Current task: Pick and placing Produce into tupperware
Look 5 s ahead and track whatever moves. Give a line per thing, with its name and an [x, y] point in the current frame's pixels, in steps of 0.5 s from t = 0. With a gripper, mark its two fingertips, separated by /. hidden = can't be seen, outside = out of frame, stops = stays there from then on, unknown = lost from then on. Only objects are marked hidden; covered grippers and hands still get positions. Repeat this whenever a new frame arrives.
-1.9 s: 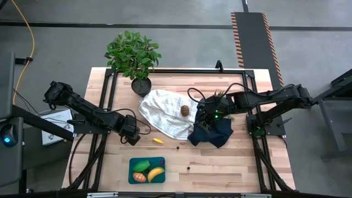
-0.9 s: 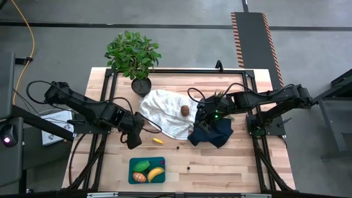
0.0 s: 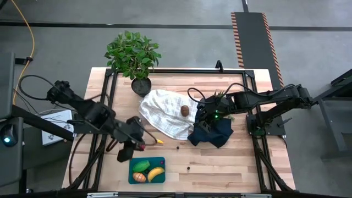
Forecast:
red strawberry: [142, 147] hidden hidden hidden hidden hidden hidden hidden [152, 163] stops
robot's left gripper: [144, 144]/[143, 150] [148, 158]/[147, 164] [152, 163]/[153, 168] [153, 164]/[154, 169] [153, 163]/[154, 170] [151, 162]/[152, 168] [145, 166]/[146, 167] [146, 152]/[146, 153] [134, 129]/[134, 129] [125, 117]/[125, 118] [122, 115]/[122, 115]
robot's right gripper: [193, 125]/[195, 120] [193, 125]/[195, 120] [194, 125]/[195, 120] [194, 125]/[196, 120] [194, 125]/[195, 119] [190, 122]/[193, 117] [181, 115]/[183, 110] [181, 112]/[182, 108] [187, 101]/[189, 99] [177, 100]/[184, 97] [178, 102]/[187, 100]

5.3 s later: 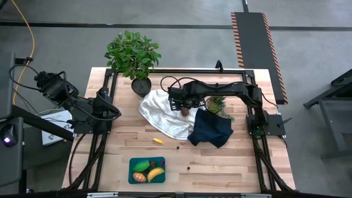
brown kiwi: [185, 111] [185, 111] [185, 111] [185, 111] [185, 111] [182, 108] hidden hidden [171, 115] [167, 116] [161, 117]
robot's left gripper: [121, 115]/[121, 115] [120, 115]/[120, 116] [120, 115]/[120, 115] [120, 115]/[120, 115] [120, 115]/[120, 115] [120, 115]/[120, 115] [120, 115]/[120, 115] [125, 113]/[125, 114] [137, 108]/[137, 118] [148, 110]/[149, 126] [151, 105]/[152, 123]
robot's right gripper: [180, 108]/[190, 107] [180, 112]/[189, 111] [180, 108]/[189, 107] [180, 113]/[189, 112] [181, 113]/[188, 112] [179, 111]/[186, 110] [167, 113]/[173, 110] [153, 126]/[157, 119] [168, 119]/[171, 110] [164, 125]/[165, 116] [159, 127]/[160, 118]

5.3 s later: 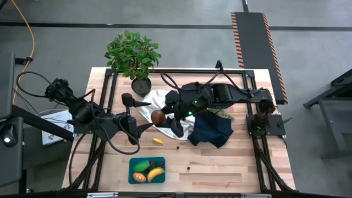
brown kiwi: [158, 117] [156, 116] [155, 115] [153, 112] stops
robot's left gripper: [152, 104]/[154, 123] [153, 104]/[155, 123] [155, 102]/[158, 121] [155, 102]/[158, 121] [155, 102]/[158, 120] stops
robot's right gripper: [156, 125]/[157, 116] [154, 124]/[155, 114] [153, 124]/[153, 114] [151, 119]/[151, 110] [151, 117]/[151, 108] stops

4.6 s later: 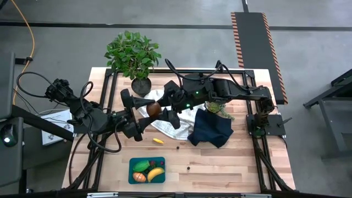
brown kiwi: [153, 110] [153, 110] [153, 111] [153, 114] [148, 125] [144, 136] [143, 145] [141, 153] [144, 162] hidden hidden
robot's left gripper: [155, 103]/[158, 117] [155, 104]/[158, 118] [155, 104]/[158, 117] [156, 105]/[158, 119] [152, 119]/[150, 133] [146, 130]/[143, 145] [143, 136]/[140, 151] [144, 146]/[141, 159] [145, 154]/[143, 168] [148, 159]/[146, 172] [149, 160]/[147, 173]
robot's right gripper: [151, 116]/[152, 106] [151, 117]/[152, 106] [146, 113]/[146, 99] [143, 93]/[143, 78] [146, 83]/[147, 70] [160, 81]/[159, 67] [176, 106]/[177, 91] [184, 113]/[186, 97] [189, 119]/[190, 103] [192, 122]/[192, 105] [192, 122]/[193, 105]

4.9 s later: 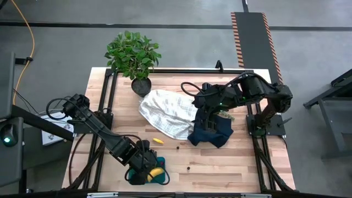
robot's left gripper: [149, 160]/[147, 173] [150, 161]/[148, 174] [150, 163]/[148, 176] [149, 164]/[148, 177] [149, 165]/[148, 178] [149, 164]/[148, 179] [143, 172]/[142, 184] [146, 151]/[146, 161] [131, 127]/[132, 133] [117, 128]/[117, 133] [116, 114]/[116, 118]
robot's right gripper: [192, 122]/[192, 105] [193, 122]/[193, 105] [193, 122]/[193, 105] [193, 122]/[194, 105] [193, 122]/[193, 105] [193, 122]/[194, 105] [198, 125]/[198, 109] [188, 136]/[186, 124] [179, 141]/[178, 133] [181, 128]/[181, 123] [216, 100]/[216, 100]

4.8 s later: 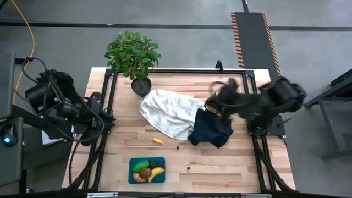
robot's left gripper: [116, 121]/[116, 125] [117, 110]/[118, 112] [119, 111]/[119, 113] [123, 117]/[124, 119] [126, 119]/[127, 121] [126, 116]/[126, 118] [127, 117]/[127, 119] [127, 112]/[127, 114] [127, 113]/[127, 115] [127, 115]/[127, 117] [127, 116]/[127, 118]
robot's right gripper: [204, 105]/[204, 104] [222, 105]/[222, 105] [201, 120]/[201, 120] [193, 130]/[193, 130] [191, 144]/[191, 144] [198, 145]/[198, 145] [199, 147]/[199, 147] [200, 162]/[200, 162] [199, 172]/[199, 171] [199, 169]/[199, 165] [194, 174]/[194, 170]

